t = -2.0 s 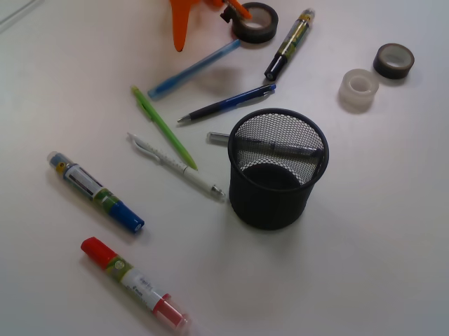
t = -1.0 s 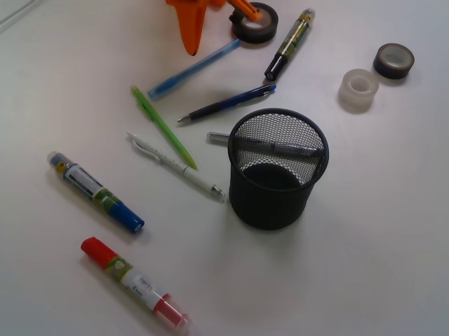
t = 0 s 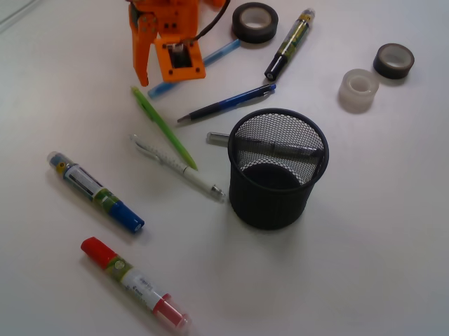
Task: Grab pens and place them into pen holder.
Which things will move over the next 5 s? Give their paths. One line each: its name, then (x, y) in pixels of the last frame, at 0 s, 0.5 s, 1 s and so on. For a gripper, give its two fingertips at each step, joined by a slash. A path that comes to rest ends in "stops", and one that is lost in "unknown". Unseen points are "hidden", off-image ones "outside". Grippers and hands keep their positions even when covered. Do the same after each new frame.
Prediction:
green pen: (164, 127) (168, 127) (171, 118) (174, 73) (231, 9) (285, 44) (299, 116) (295, 172) (286, 159) (284, 158) (282, 158)
light blue pen: (194, 69) (194, 69) (205, 69) (229, 76) stops
white pen: (177, 166) (177, 166) (172, 168) (157, 176) stops
gripper: (171, 84)/(154, 87) (169, 110)/(153, 114) (169, 110)/(165, 111) (155, 60)/(149, 61) outside (285, 56)/(278, 56) (305, 139)/(290, 140) (294, 134)/(263, 137) (253, 77)/(225, 82) (243, 75)/(220, 76) (238, 74)/(216, 74)

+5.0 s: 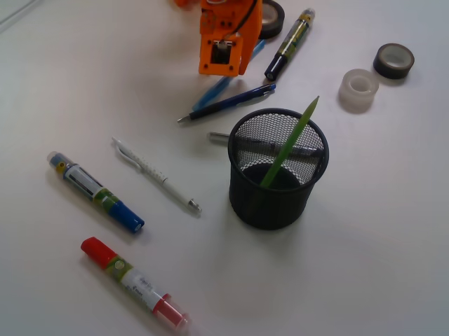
light blue pen: (229, 76) (248, 95) (225, 64) (264, 84) (303, 103) (297, 155) (262, 165) (265, 169) stops
dark blue pen with black grip: (227, 104) (281, 134) (289, 139) stops
silver pen: (266, 146) (270, 150) (272, 154) stops
black-capped marker: (290, 45) (309, 48) (331, 55) (321, 53) (311, 50) (302, 48) (295, 45) stops
gripper: (238, 74)/(216, 74) (247, 90)/(244, 91) (227, 74)/(223, 74) (285, 55)/(279, 55) (320, 108)/(315, 109) (318, 120)/(296, 121) (276, 105)/(241, 99) (166, 123)/(139, 127) (156, 142)/(132, 154) (154, 147)/(132, 160) (149, 146)/(143, 150)

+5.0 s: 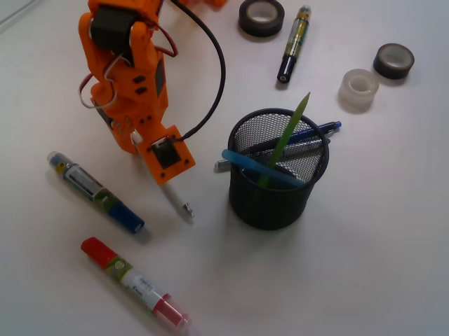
green pen: (277, 154) (277, 154) (277, 154) (277, 154) (276, 154) (273, 151) (270, 149) stops
light blue pen: (265, 169) (265, 169) (265, 169) (265, 169) (264, 169) (259, 168) (256, 166) stops
white pen: (161, 176) (132, 129) (162, 57) (285, 34) (305, 74) (278, 138) (265, 161) stops
dark blue pen with black grip: (289, 139) (289, 139) (289, 139) (289, 139) (289, 139) (289, 139) (289, 139) (289, 139) (289, 139) (289, 139) (286, 130)
gripper: (149, 146)/(143, 150) (123, 105)/(115, 107) (169, 71)/(159, 69) (314, 63)/(303, 65) (311, 113)/(301, 115) (304, 128)/(275, 134) (317, 104)/(285, 98) (360, 72)/(369, 73) (320, 89)/(329, 103) (312, 107)/(319, 125) (301, 123)/(304, 135)

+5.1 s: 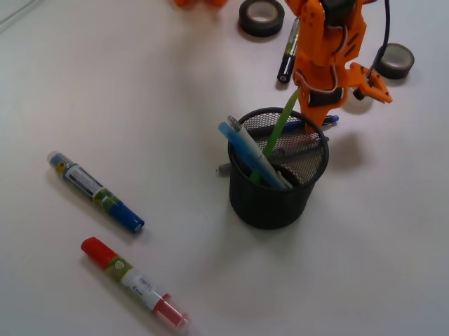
dark blue pen with black grip: (285, 127) (257, 93) (237, 70) (262, 55) (283, 49) (290, 72) (294, 124) (285, 154) (279, 157) stops
gripper: (299, 124)/(300, 129) (281, 91)/(281, 96) (254, 65)/(252, 69) (283, 55)/(278, 55) (300, 3)/(291, 2) (311, 47)/(301, 48) (308, 99)/(298, 101) (314, 97)/(279, 102) (346, 55)/(342, 49) (325, 82)/(332, 96) (314, 103)/(318, 122)

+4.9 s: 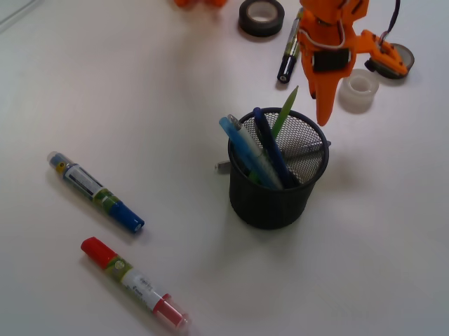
silver pen: (273, 155) (273, 155) (271, 143) (271, 122) (285, 94) (298, 65) (302, 50) (299, 84) (290, 147) (291, 161) (292, 161)
gripper: (316, 98)/(321, 117) (312, 121)/(316, 141) (291, 135)/(292, 151) (282, 108)/(283, 113) (292, 72)/(292, 76) (330, 62)/(326, 62) (322, 14)/(314, 14) (316, 63)/(307, 64) (325, 122)/(292, 127) (316, 101)/(295, 92) (210, 46)/(210, 46)

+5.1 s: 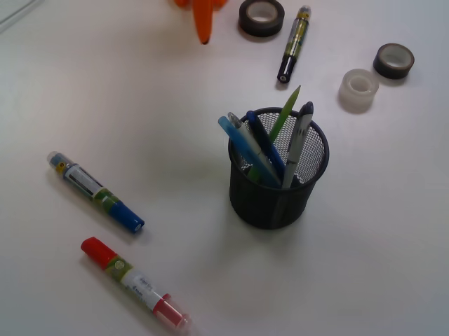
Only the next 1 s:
gripper: (199, 47)/(198, 47) (185, 60)/(185, 60) (185, 55)/(185, 55)

